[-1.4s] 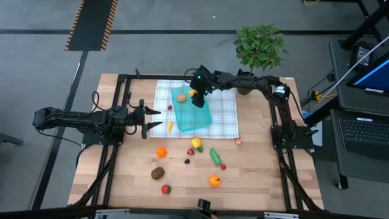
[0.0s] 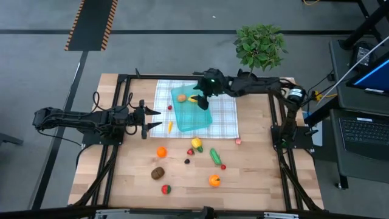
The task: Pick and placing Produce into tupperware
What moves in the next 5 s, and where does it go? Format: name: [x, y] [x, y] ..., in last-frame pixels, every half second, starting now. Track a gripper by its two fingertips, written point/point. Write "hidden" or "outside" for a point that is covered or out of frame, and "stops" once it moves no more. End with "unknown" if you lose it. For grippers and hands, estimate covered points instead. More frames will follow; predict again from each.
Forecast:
robot's left gripper: [161, 114]/[162, 122] [161, 114]/[162, 122] [161, 114]/[162, 122] [160, 108]/[163, 116] [161, 108]/[163, 115] [166, 104]/[168, 112] [167, 103]/[169, 110] [169, 105]/[171, 112] stops
robot's right gripper: [192, 98]/[194, 89] [203, 112]/[204, 102] [208, 118]/[208, 108] stops

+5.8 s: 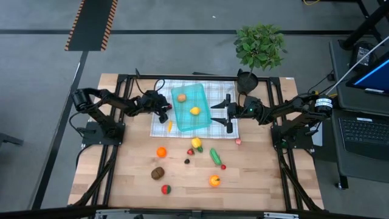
small dark red fruit: [170, 106] [168, 105] [167, 105] [168, 111] [173, 112] [179, 108] [186, 103] [188, 102] [187, 104] [186, 109] [184, 109]
robot's left gripper: [171, 105]/[172, 108] [169, 104]/[170, 106] [168, 104]/[168, 107] [169, 114]/[168, 117] [173, 111]/[173, 114] [180, 107]/[180, 110] [188, 100]/[188, 103] [189, 100]/[189, 103] [189, 103]/[189, 106] [187, 109]/[188, 111] [188, 108]/[188, 113]
robot's right gripper: [211, 118]/[211, 108] [211, 118]/[211, 108] [211, 118]/[211, 108] [211, 118]/[211, 108] [213, 114]/[213, 103] [219, 112]/[219, 102] stops

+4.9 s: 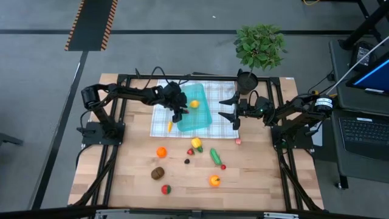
robot's left gripper: [188, 108]/[188, 113] [189, 106]/[189, 111] [178, 110]/[178, 115] [170, 115]/[171, 121] stops
robot's right gripper: [218, 113]/[219, 103] [218, 113]/[219, 103] [221, 115]/[220, 105] [222, 117]/[221, 107] [228, 122]/[229, 113] [237, 133]/[241, 126] [241, 141]/[245, 133] [238, 147]/[243, 139] [236, 147]/[241, 139] [235, 145]/[241, 138] [238, 143]/[240, 140]

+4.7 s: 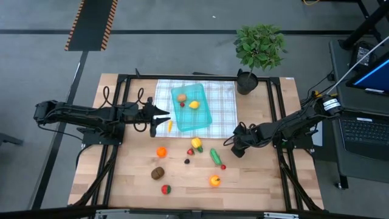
small pink fruit: hidden hidden hidden [230, 134] [233, 134] [226, 126] [220, 119] [210, 109] [204, 102] stops
robot's right gripper: [236, 144]/[241, 138] [239, 144]/[240, 142] [238, 144]/[238, 142] [228, 137]/[228, 136] [230, 136]/[230, 134] [228, 122]/[228, 121] [217, 120]/[217, 118] [206, 104]/[207, 102] [202, 103]/[202, 102] [202, 102]/[203, 100] [202, 105]/[203, 104]

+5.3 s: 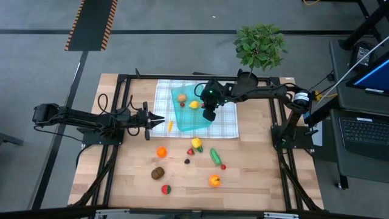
small pink fruit: [203, 105] [197, 110] [192, 116] [187, 120] stops
robot's left gripper: [165, 118]/[165, 120] [165, 118]/[165, 120] [165, 118]/[165, 121] [165, 118]/[165, 121] [165, 121]/[165, 122] [164, 126]/[164, 126] [161, 137]/[161, 137] [162, 147]/[162, 148] [159, 149]/[159, 149] [158, 148]/[159, 151] [156, 147]/[161, 156]
robot's right gripper: [202, 107]/[203, 106] [201, 109]/[202, 105] [201, 110]/[202, 104] [205, 112]/[205, 105] [212, 118]/[213, 110] [212, 117]/[213, 110] [213, 122]/[213, 115] [213, 131]/[213, 123] [214, 135]/[213, 127] stops

